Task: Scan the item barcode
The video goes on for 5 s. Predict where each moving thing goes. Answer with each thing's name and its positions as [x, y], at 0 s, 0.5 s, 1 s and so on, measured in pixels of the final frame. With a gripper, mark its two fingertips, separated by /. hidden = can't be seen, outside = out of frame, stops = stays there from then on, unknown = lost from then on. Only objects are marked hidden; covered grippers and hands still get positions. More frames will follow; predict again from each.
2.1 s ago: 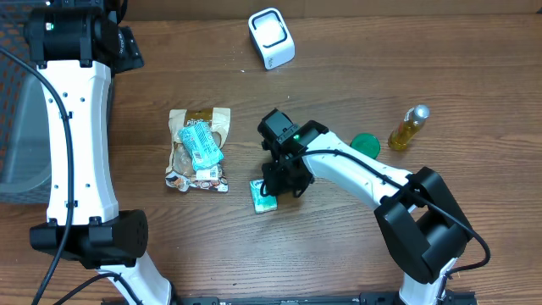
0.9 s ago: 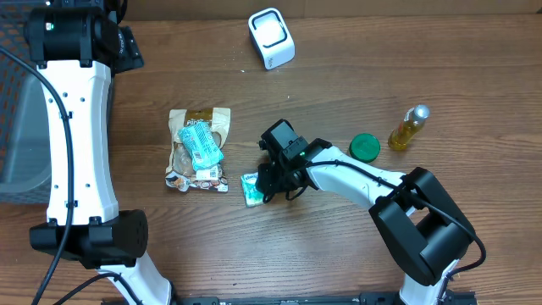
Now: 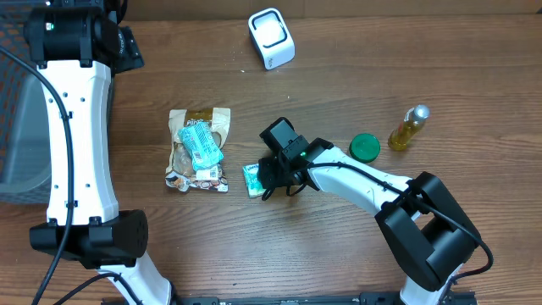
small teal tissue pack: [255, 180] [255, 180] [254, 180] [254, 180] [254, 181] [254, 181] [253, 181] [253, 181] [253, 181] [252, 181] [261, 161]
robot's right gripper: [261, 178]/[277, 176] [261, 180]/[273, 179] [260, 181]/[271, 179] [256, 181]/[270, 178] [250, 185]/[265, 180] [254, 181]/[268, 177] [253, 183]/[265, 179] [255, 182]/[265, 179] [257, 183]/[263, 181] [260, 182]/[260, 182] [270, 169]/[270, 169]

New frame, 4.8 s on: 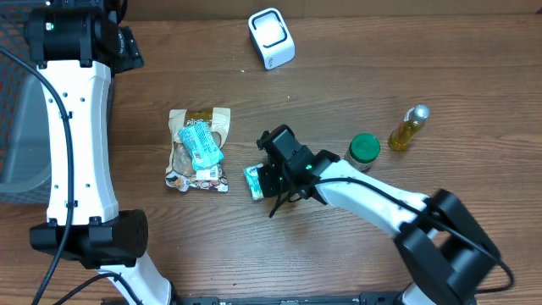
small teal tissue pack: [256, 181] [268, 131] [258, 87] [263, 54] [265, 26] [262, 23] [267, 19] [271, 17] [277, 18] hidden hidden
robot's right gripper: [264, 180]/[264, 180] [280, 134]/[280, 134] [269, 90]/[269, 90] [275, 52]/[275, 52] [275, 35]/[275, 35] [269, 21]/[269, 21] [271, 11]/[271, 11] [277, 21]/[277, 21] [281, 21]/[281, 21] [304, 36]/[304, 36] [340, 114]/[340, 114]

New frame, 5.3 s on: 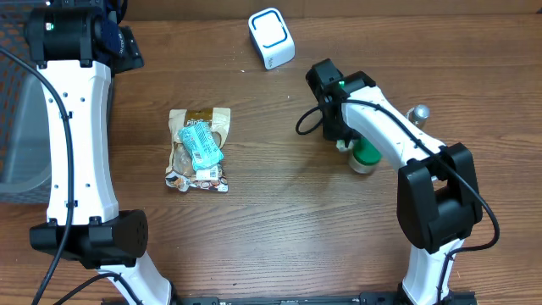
small teal tissue pack: [346, 141] [366, 146] [367, 147] [366, 147] [368, 145] stops
teal wipes packet with barcode: [200, 145] [200, 145] [200, 145] [200, 145] [200, 145] [200, 145] [203, 144] [225, 146] [263, 156] [286, 162] [286, 162]
jar with green lid: [365, 155] [385, 163] stops
robot's right gripper: [353, 133]/[353, 133] [369, 137]/[376, 137] [341, 139]/[365, 139] [261, 124]/[280, 125] [213, 141]/[231, 138] [206, 150]/[223, 146] [212, 150]/[212, 150] [245, 143]/[245, 143] [292, 159]/[295, 160] [294, 168]/[306, 168] [285, 173]/[294, 171]

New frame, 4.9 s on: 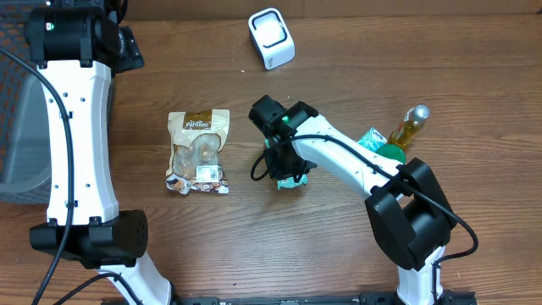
robot's right gripper: [284, 174]/[293, 172] [285, 170]/[294, 168] [282, 174]/[297, 170] [282, 178]/[299, 174] [282, 181]/[293, 179] [273, 181]/[297, 176] [279, 173]/[301, 168] [313, 158]/[317, 158] [310, 178]/[317, 178] [260, 202]/[272, 200] [257, 174]/[269, 172]

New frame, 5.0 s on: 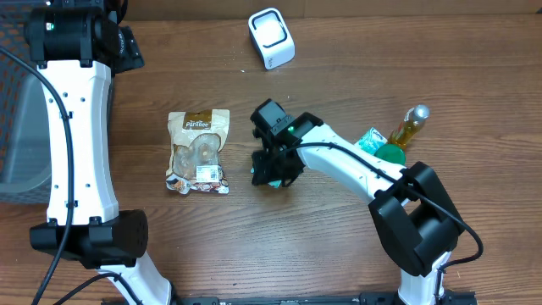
robot's right gripper: [257, 177]/[269, 175] [278, 129]/[290, 128] [283, 161]/[300, 160] [277, 162]/[297, 162] [284, 157]/[302, 158] [280, 159]/[296, 160] [278, 159]/[291, 160] [283, 161]/[286, 161] [280, 159]/[288, 159] [280, 157]/[286, 157] [279, 158]/[283, 158]

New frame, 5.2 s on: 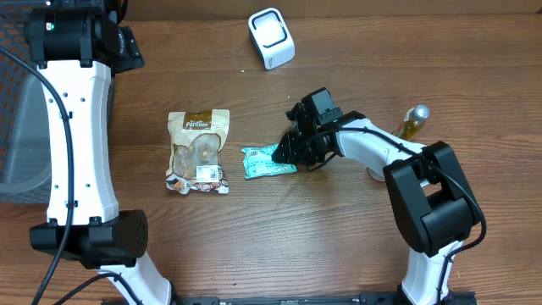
teal wipes packet with barcode: [268, 160] [268, 160] [268, 164] [267, 169] [271, 176] [275, 180] [277, 180] [279, 180] [281, 179] [284, 177] [286, 175]
robot's right gripper: [275, 158]/[284, 159] [280, 159]/[286, 160] [278, 159]/[278, 159] [282, 164]/[282, 164] [287, 174]/[287, 174] [288, 174]/[289, 174] [290, 174]/[290, 174] [292, 174]/[292, 174] [292, 174]/[292, 174] [295, 173]/[295, 173] [298, 168]/[298, 168]

